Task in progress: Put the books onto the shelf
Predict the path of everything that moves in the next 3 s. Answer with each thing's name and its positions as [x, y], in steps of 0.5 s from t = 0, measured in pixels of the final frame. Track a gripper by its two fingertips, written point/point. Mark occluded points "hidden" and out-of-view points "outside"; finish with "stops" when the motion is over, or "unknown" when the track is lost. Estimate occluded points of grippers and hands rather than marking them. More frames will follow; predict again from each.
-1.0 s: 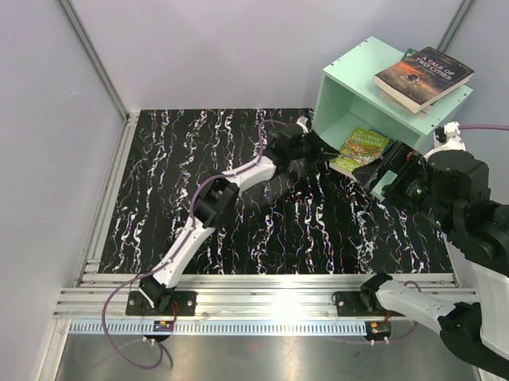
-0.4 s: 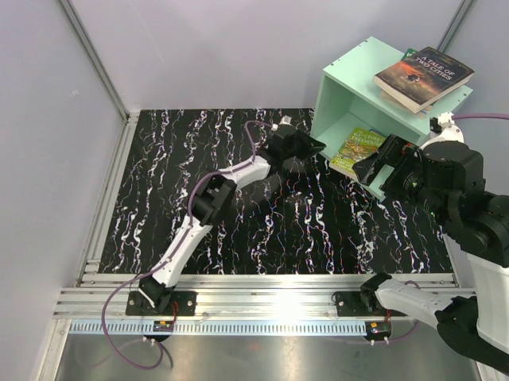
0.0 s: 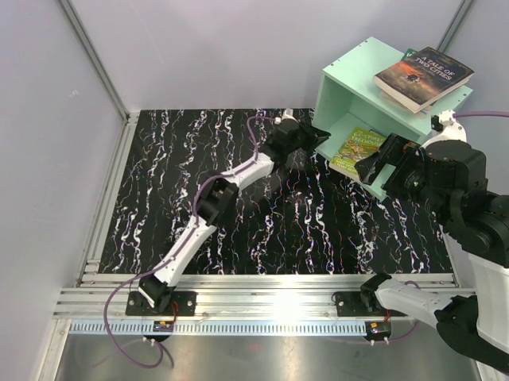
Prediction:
robot's left gripper: [326, 137]/[328, 135] [336, 158]/[338, 155] [316, 165]/[318, 162] [238, 150]/[257, 137] [146, 198]/[176, 188] [134, 218]/[161, 206] [139, 195]/[165, 185]
robot's right gripper: [357, 163]/[389, 175] [354, 161]/[387, 172] [354, 162]/[387, 172] [331, 183]/[361, 187] [310, 202]/[333, 204] [326, 206]/[347, 209] [338, 204]/[360, 209]

